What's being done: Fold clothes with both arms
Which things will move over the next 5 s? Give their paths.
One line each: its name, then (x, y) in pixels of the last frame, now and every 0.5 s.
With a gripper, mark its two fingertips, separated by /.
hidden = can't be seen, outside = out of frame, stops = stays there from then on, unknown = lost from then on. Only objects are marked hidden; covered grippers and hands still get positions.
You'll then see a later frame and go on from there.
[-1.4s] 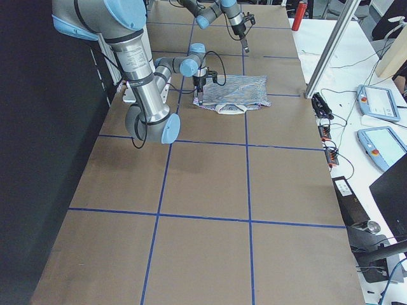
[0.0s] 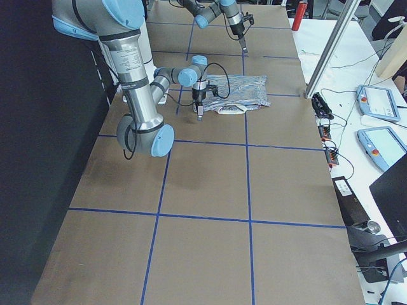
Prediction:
robot's right gripper: (198, 112)/(200, 120) (204, 109)/(206, 117) (219, 100)/(223, 107) (219, 102)/(223, 110) (218, 105)/(221, 112) (220, 113)/(224, 121) (225, 119)/(230, 128) (242, 105)/(248, 113) (249, 102)/(255, 110) (248, 102)/(254, 109) (246, 106)/(252, 113)

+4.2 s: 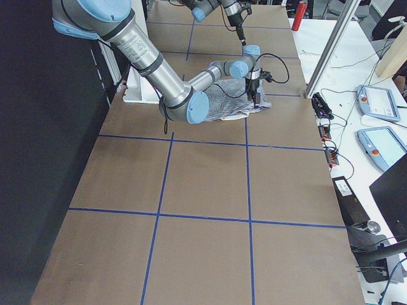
robot's left gripper: (244, 41)/(245, 46) (244, 41)/(245, 46) (244, 41)/(244, 46) (244, 41)/(244, 45) (244, 41)/(244, 45) (244, 41)/(244, 45) (244, 41)/(244, 46) (244, 41)/(244, 46) (243, 41)/(243, 46) (235, 46)/(237, 50) (209, 64)/(214, 70)
robot's right gripper: (249, 101)/(255, 109) (246, 104)/(252, 111) (246, 106)/(252, 113) (255, 114)/(262, 121) (268, 124)/(276, 132) (269, 106)/(275, 114) (266, 100)/(272, 108) (264, 107)/(271, 115) (269, 113)/(276, 121) (265, 103)/(271, 113) (249, 98)/(253, 109)

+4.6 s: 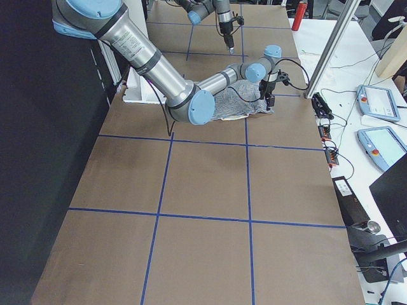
robot's left gripper: (229, 51)/(232, 55) (204, 67)/(209, 73) (193, 75)/(200, 81) (190, 79)/(196, 85) (190, 81)/(196, 87) (191, 83)/(195, 87) (193, 84)/(194, 84) (193, 78)/(193, 78) stops
robot's right gripper: (261, 100)/(267, 110) (246, 98)/(249, 110) (242, 98)/(244, 110) (242, 98)/(244, 110) (242, 98)/(244, 110) (242, 98)/(243, 111) (242, 98)/(243, 110) (234, 97)/(232, 108) (214, 93)/(206, 103) (202, 96)/(192, 103) (201, 103)/(190, 110)

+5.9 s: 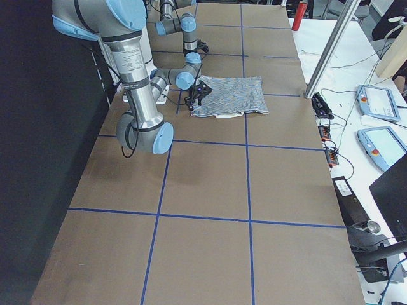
striped shirt: (228, 97) (227, 96) (223, 95) (219, 93) (219, 92) (222, 92) (225, 92) (227, 92) (230, 92) stops
robot's left gripper: (193, 76)/(193, 76) (193, 76)/(194, 76) (193, 74)/(193, 75) (184, 72)/(184, 72) (182, 69)/(182, 70) (199, 65)/(199, 65) (212, 67)/(212, 67) (245, 63)/(247, 64) (252, 55)/(259, 60) (254, 42)/(257, 47) (258, 14)/(257, 20)
robot's right gripper: (199, 106)/(192, 110) (197, 106)/(195, 107) (197, 101)/(196, 102) (191, 93)/(190, 93) (187, 89)/(186, 90) (202, 90)/(201, 90) (216, 88)/(215, 89) (250, 92)/(247, 96) (268, 94)/(261, 104) (267, 105)/(265, 116) (267, 141)/(270, 156)

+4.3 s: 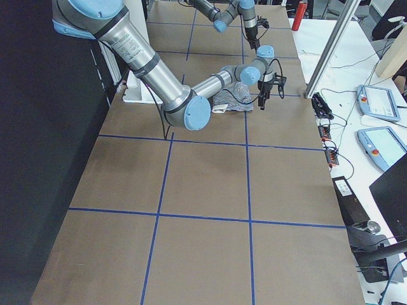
robot's left gripper: (253, 49)/(257, 54) (257, 22)/(258, 28) outside/(253, 2) outside outside outside outside stops
robot's right gripper: (267, 100)/(263, 110) (268, 127)/(270, 140) (253, 175)/(259, 194) (233, 197)/(237, 220) (226, 200)/(230, 224) (227, 195)/(229, 218) (229, 190)/(230, 214) (229, 194)/(230, 217) stops

